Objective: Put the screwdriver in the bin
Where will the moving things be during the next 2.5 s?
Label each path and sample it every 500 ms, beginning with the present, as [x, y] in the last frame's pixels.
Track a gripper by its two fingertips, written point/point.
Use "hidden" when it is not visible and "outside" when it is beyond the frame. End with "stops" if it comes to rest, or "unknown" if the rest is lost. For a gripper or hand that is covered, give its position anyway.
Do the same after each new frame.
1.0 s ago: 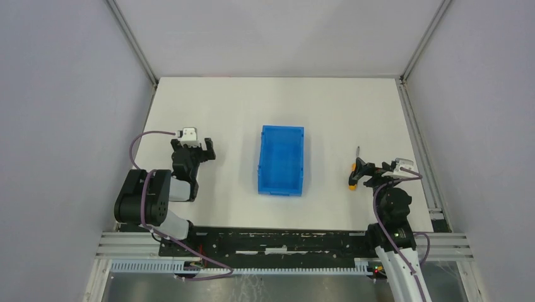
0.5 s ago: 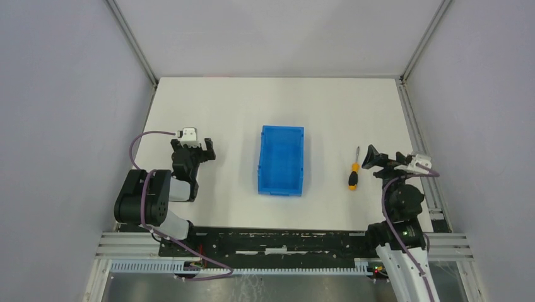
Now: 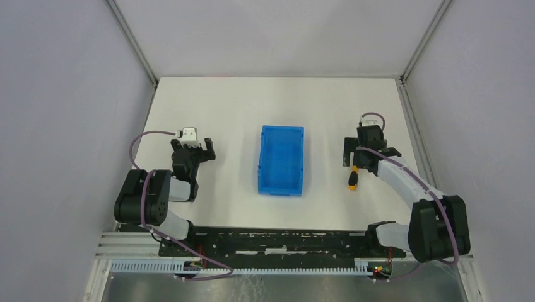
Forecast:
orange and black screwdriver: [354, 172] [357, 174] [291, 142] [281, 167] [281, 173] [281, 173]
right gripper: [345, 165]/[368, 168] [354, 173]/[361, 173] [291, 154]/[299, 152] [279, 170]/[286, 168] [283, 167]/[300, 164] [305, 152]/[321, 152]

